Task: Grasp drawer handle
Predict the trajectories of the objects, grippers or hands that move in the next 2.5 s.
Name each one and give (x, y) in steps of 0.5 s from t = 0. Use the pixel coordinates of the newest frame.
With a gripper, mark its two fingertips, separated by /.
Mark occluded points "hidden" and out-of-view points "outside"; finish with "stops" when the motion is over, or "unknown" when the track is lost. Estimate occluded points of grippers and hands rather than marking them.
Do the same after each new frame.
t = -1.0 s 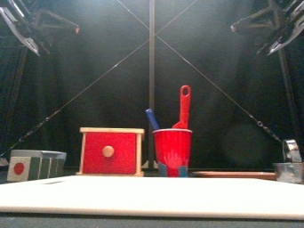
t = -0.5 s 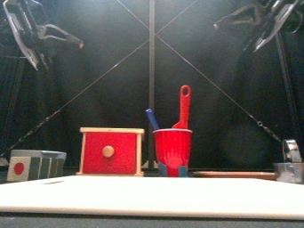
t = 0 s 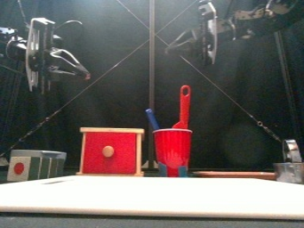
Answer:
robot's left gripper: (82, 75)/(82, 65) (80, 103)/(90, 83) (85, 126)/(101, 108) (88, 140)/(106, 124) (91, 145)/(110, 130) (90, 148)/(112, 131)
robot's right gripper: (178, 47)/(178, 47) (140, 83)/(140, 83) (126, 118)/(126, 118) (127, 128)/(127, 128) stops

